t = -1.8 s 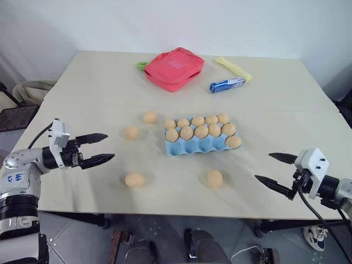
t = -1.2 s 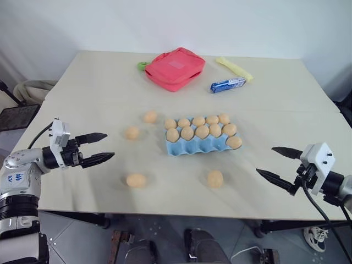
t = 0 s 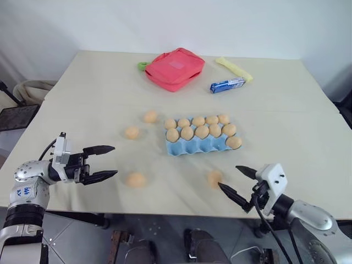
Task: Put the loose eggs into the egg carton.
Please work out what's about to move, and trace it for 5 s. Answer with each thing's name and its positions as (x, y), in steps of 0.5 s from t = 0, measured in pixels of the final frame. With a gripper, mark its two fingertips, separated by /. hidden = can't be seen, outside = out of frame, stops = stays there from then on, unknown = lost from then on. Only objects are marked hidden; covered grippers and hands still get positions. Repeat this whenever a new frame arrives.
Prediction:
brown egg: (215, 179) (215, 179) (217, 178) (223, 142) (221, 143) stops
left gripper: (115, 148)/(118, 171) (118, 148)/(120, 172) (121, 148)/(123, 173) (123, 147)/(126, 170) (123, 145)/(126, 168) (123, 144)/(127, 167) (116, 145)/(121, 168) (104, 153)/(112, 176) (106, 157)/(119, 179) (123, 162)/(139, 180) (135, 168)/(148, 181)
right gripper: (235, 166)/(217, 182) (225, 167)/(208, 182) (221, 170)/(207, 181) (228, 137)/(215, 147) (226, 134)/(210, 147) (222, 130)/(205, 145) (244, 142)/(230, 164) (257, 163)/(248, 188) (258, 163)/(249, 187) (255, 159)/(246, 182) (254, 158)/(245, 181)

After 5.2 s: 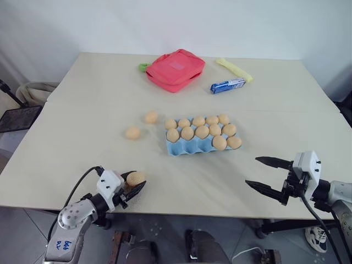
brown egg: (136, 179) (142, 165) (185, 143) (213, 137) (217, 137) (209, 146) stops
brown egg: (132, 133) (136, 132) stops
left gripper: (137, 171)/(147, 181) (144, 157)/(152, 167) (186, 136)/(194, 148) (213, 131)/(222, 144) (216, 127)/(227, 140) (201, 124)/(213, 144) (155, 134)/(169, 153) (107, 137)/(126, 149) (98, 142)/(118, 149) (118, 125)/(136, 134) (132, 123)/(146, 132)
right gripper: (255, 158)/(245, 180) (255, 158)/(245, 180) (257, 162)/(245, 183) (261, 164)/(247, 184) (263, 166)/(248, 186) (263, 164)/(248, 183) (261, 159)/(247, 179) (258, 155)/(245, 176) (257, 154)/(245, 176) (257, 154)/(245, 175) (258, 157)/(244, 177)

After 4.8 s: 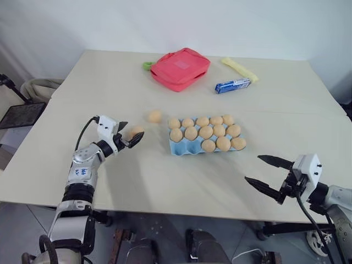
brown egg: (137, 132) (137, 132) (140, 131) (159, 136) (178, 141) (193, 145) stops
left gripper: (129, 122)/(145, 131) (138, 125)/(149, 132) (140, 124)/(151, 131) (161, 126)/(170, 136) (181, 128)/(189, 141) (196, 128)/(205, 147) (155, 115)/(169, 130) (115, 124)/(133, 136) (118, 117)/(137, 127) (143, 107)/(160, 116) (152, 108)/(168, 115)
right gripper: (257, 156)/(244, 177) (259, 157)/(245, 177) (259, 156)/(245, 177) (261, 159)/(246, 178) (263, 161)/(247, 180) (265, 161)/(247, 179) (262, 160)/(246, 179) (260, 157)/(245, 177) (258, 155)/(245, 175) (260, 158)/(246, 178) (263, 160)/(248, 178)

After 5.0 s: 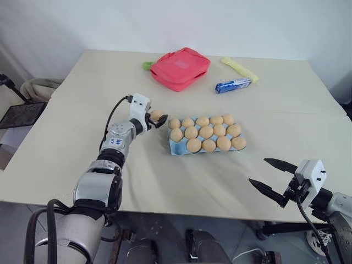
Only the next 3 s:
brown egg: (157, 116) (157, 116) (170, 109) (171, 132) (176, 145) stops
left gripper: (152, 108)/(168, 115) (153, 112)/(164, 116) (166, 104)/(176, 111) (169, 126)/(176, 137) (175, 137)/(181, 150) (170, 125)/(176, 142) (136, 124)/(142, 143)

